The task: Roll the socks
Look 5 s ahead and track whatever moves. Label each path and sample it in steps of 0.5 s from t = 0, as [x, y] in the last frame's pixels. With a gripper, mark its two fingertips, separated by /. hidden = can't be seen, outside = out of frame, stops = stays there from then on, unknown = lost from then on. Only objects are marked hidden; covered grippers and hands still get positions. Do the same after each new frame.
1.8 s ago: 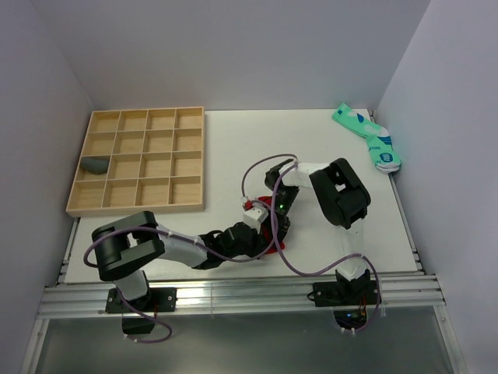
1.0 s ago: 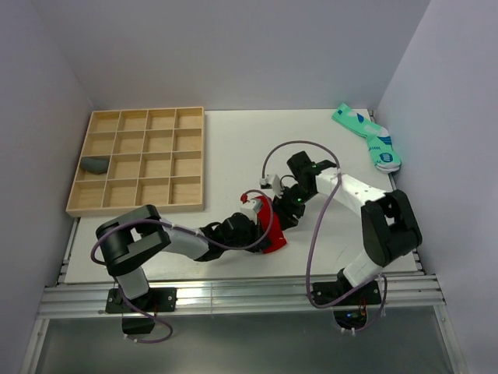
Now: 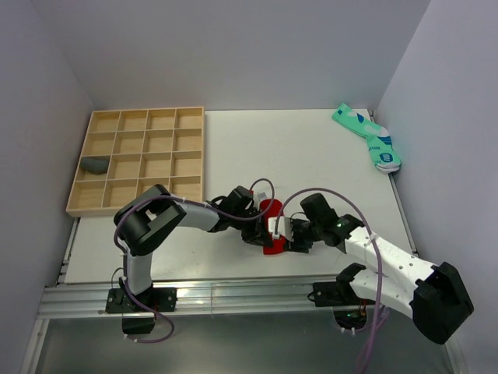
robot's left gripper: [272, 246]/[272, 246] [272, 247]/[272, 247] [273, 247]/[273, 247] [264, 239]/[266, 238] [250, 227]/[252, 227] [258, 232]/[262, 233] [270, 233]/[276, 238] [269, 236]/[275, 240] [275, 238]/[275, 238] [273, 238]/[273, 238] [269, 241]/[269, 241]
robot's right gripper: [287, 247]/[286, 233] [281, 254]/[279, 241] [280, 253]/[279, 247] [279, 248]/[279, 245] [279, 249]/[279, 247] [280, 242]/[280, 241] [280, 242]/[280, 241] [280, 242]/[280, 241] [281, 243]/[282, 239] [282, 228]/[287, 218] [296, 219]/[303, 208]

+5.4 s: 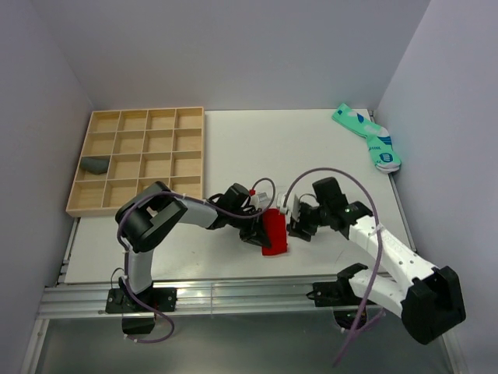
robot's left gripper: [270, 247]/[270, 247] [270, 251]/[270, 251] [270, 251]/[270, 251] [266, 248]/[267, 248] [264, 244]/[266, 243] [261, 241]/[262, 240] [268, 235]/[273, 236] [275, 231]/[283, 237] [280, 236]/[281, 237] [283, 240]/[283, 240] [274, 245]/[274, 245]
robot's right gripper: [289, 234]/[291, 219] [283, 257]/[281, 242] [279, 258]/[277, 248] [277, 252]/[277, 249] [285, 244]/[284, 241] [285, 241]/[284, 239] [286, 238]/[286, 237] [286, 239]/[286, 238] [286, 238]/[286, 237] [287, 235]/[289, 227] [292, 224]/[296, 211]

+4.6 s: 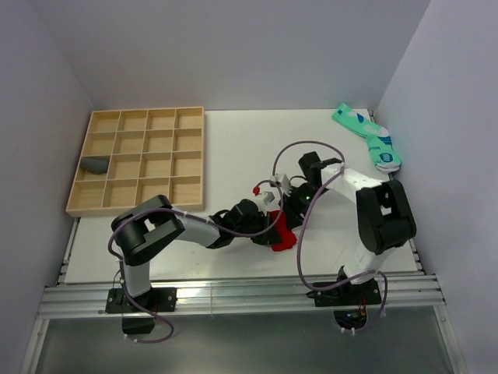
red sock: [282, 231] [275, 236] [273, 238] [272, 240] [272, 240] [271, 238] [272, 233] [272, 232] [275, 232] stops
robot's left gripper: [281, 241]/[281, 241] [273, 246]/[273, 246] [272, 248]/[272, 248] [270, 250]/[270, 250] [271, 250]/[271, 250] [268, 242]/[269, 242] [254, 239]/[257, 238] [257, 235]/[264, 237] [266, 231]/[273, 236] [267, 231]/[273, 236] [275, 236]/[275, 236]
robot's right gripper: [287, 228]/[290, 219] [294, 226]/[298, 212] [288, 260]/[285, 242] [280, 259]/[277, 243] [278, 256]/[277, 248] [278, 246]/[278, 242] [279, 241]/[278, 238] [278, 240]/[278, 238] [278, 241]/[278, 239] [278, 240]/[278, 239] [280, 240]/[282, 234]

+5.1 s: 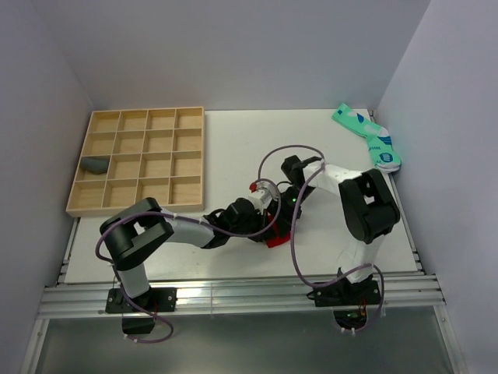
red sock: [277, 232] [277, 232] [276, 232] [275, 234] [273, 236] [271, 236] [268, 235] [268, 237] stops
robot's left gripper: [275, 235]/[275, 235] [275, 234]/[275, 234] [273, 236]/[273, 236] [274, 238]/[274, 238] [273, 241]/[273, 241] [272, 241]/[272, 241] [264, 237]/[264, 236] [254, 232]/[256, 231] [255, 228]/[262, 229] [260, 236]/[266, 239] [267, 237]/[268, 237]
robot's right gripper: [280, 236]/[283, 228] [283, 226]/[290, 215] [294, 223]/[299, 211] [292, 247]/[291, 232] [283, 250]/[281, 237] [280, 248]/[279, 241] [274, 243]/[273, 238] stops

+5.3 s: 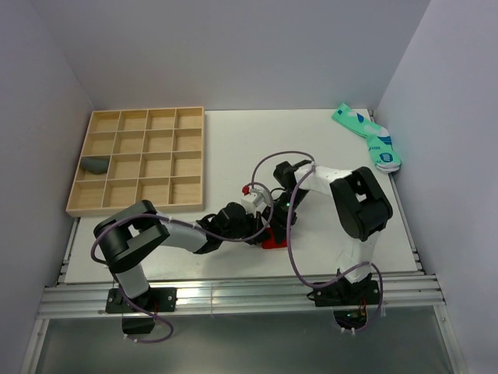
red sock: [273, 238] [277, 233] [277, 230] [277, 228] [278, 229] [279, 230] [279, 231] [279, 234] [277, 233] [272, 225] [269, 214]
robot's left gripper: [270, 236]/[270, 236] [272, 231]/[272, 231] [271, 229]/[271, 229] [270, 225]/[270, 225] [271, 226]/[271, 226] [271, 226]/[271, 226] [272, 225]/[272, 225] [257, 225]/[263, 225] [257, 232]/[264, 230] [262, 238]/[268, 233] [261, 226]/[267, 220]
robot's right gripper: [276, 243]/[280, 237] [276, 237]/[283, 228] [278, 232]/[285, 221] [275, 226]/[281, 217] [275, 226]/[280, 218] [278, 230]/[282, 223] [280, 231]/[281, 229] [280, 235]/[282, 233] [280, 235]/[282, 234] [271, 223]/[273, 222] [269, 212]/[271, 212]

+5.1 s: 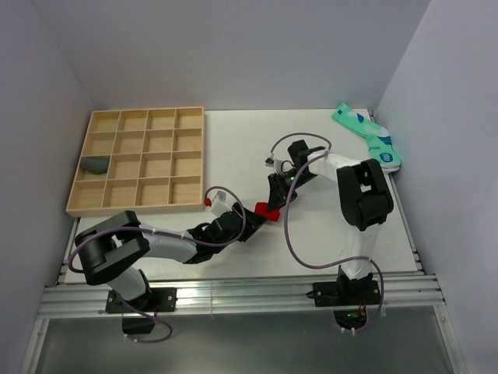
red sock: [268, 211] [266, 204] [266, 202] [267, 201] [268, 199] [224, 179] [157, 166] [128, 162] [126, 160] [126, 164] [125, 167]
robot's left gripper: [260, 224]/[266, 217] [257, 213]/[263, 206] [259, 205]/[264, 198] [261, 201]/[264, 198] [263, 197]/[265, 194] [233, 185]/[236, 182] [141, 162]/[143, 157] [120, 165]/[121, 160] [122, 163]/[123, 158] [121, 169]/[122, 164] [120, 170]/[121, 165]
robot's right gripper: [268, 211]/[270, 211] [266, 201]/[268, 200] [266, 203]/[268, 203] [267, 203]/[269, 203] [269, 199]/[274, 197] [275, 194]/[283, 190] [283, 186]/[291, 181] [287, 187]/[294, 181] stops

